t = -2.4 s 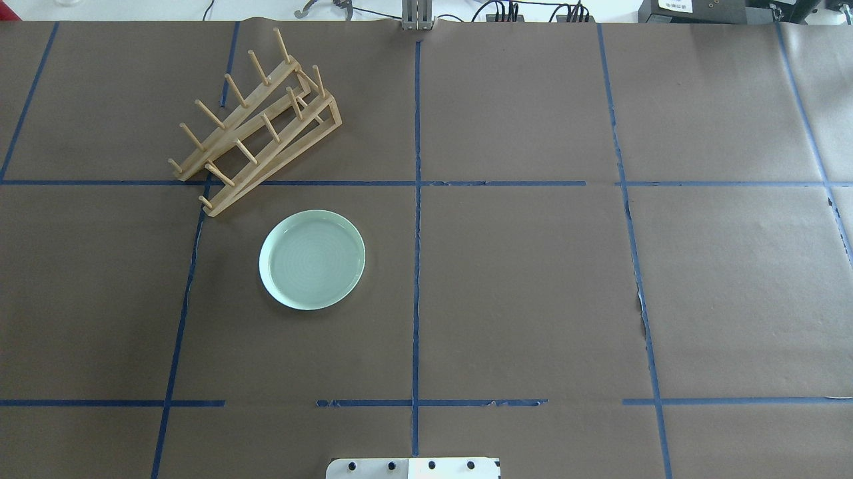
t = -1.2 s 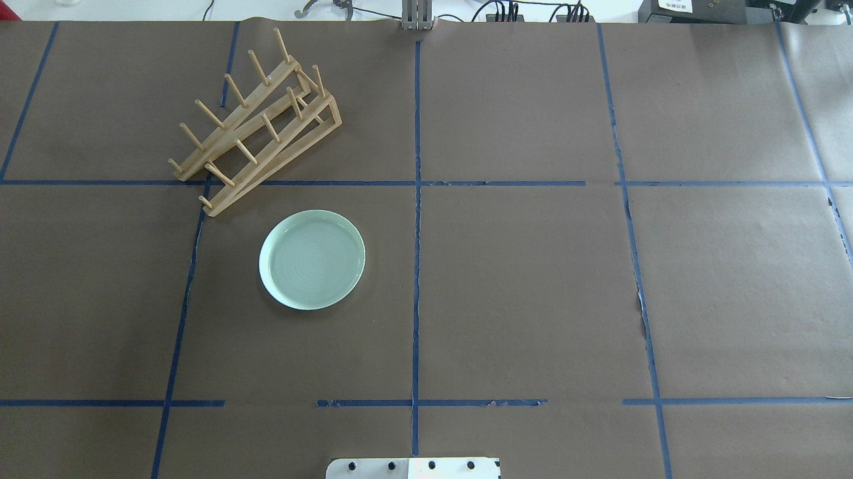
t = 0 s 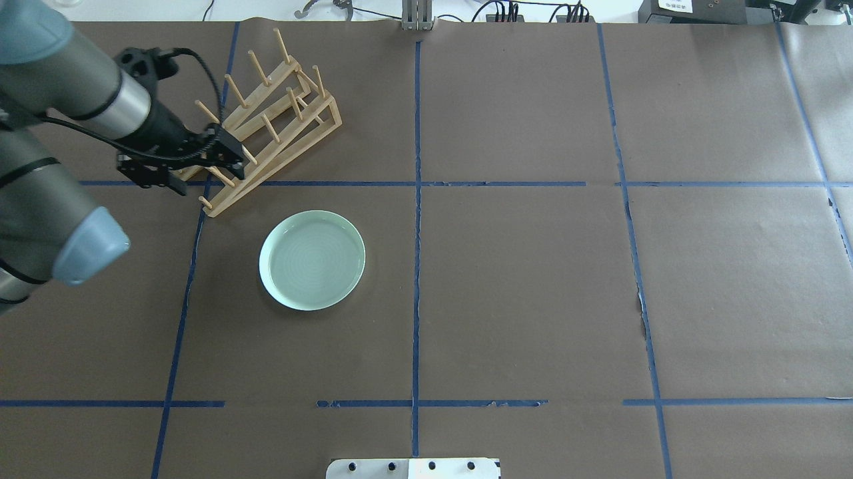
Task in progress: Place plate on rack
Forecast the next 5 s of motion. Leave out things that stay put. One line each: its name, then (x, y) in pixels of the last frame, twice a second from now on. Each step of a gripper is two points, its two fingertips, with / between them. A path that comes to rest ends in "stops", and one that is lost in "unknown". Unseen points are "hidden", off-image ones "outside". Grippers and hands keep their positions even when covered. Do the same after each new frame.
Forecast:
pale green plate: (312, 259) (312, 259) (312, 259) (312, 259) (312, 259) (314, 245) (314, 173) (311, 68) (294, 23) (273, 12) (267, 19)
robot's left gripper: (182, 188)/(235, 175) (302, 236)/(352, 233) (338, 245)/(384, 245) (340, 261)/(381, 263) (350, 266)/(372, 267) (366, 248)/(367, 248) (379, 127)/(380, 126) outside outside outside outside

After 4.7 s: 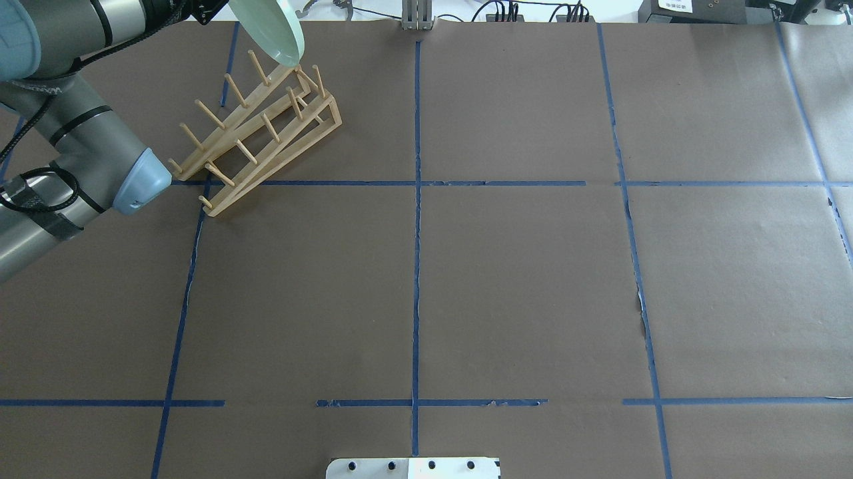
pale green plate: (264, 11) (270, 25) (278, 40) (281, 49) (284, 58) stops
robot's left gripper: outside outside outside (279, 17)/(280, 15) (281, 27)/(282, 26) (282, 31)/(285, 25) (253, 41)/(274, 3) (110, 73)/(150, 50) outside outside outside

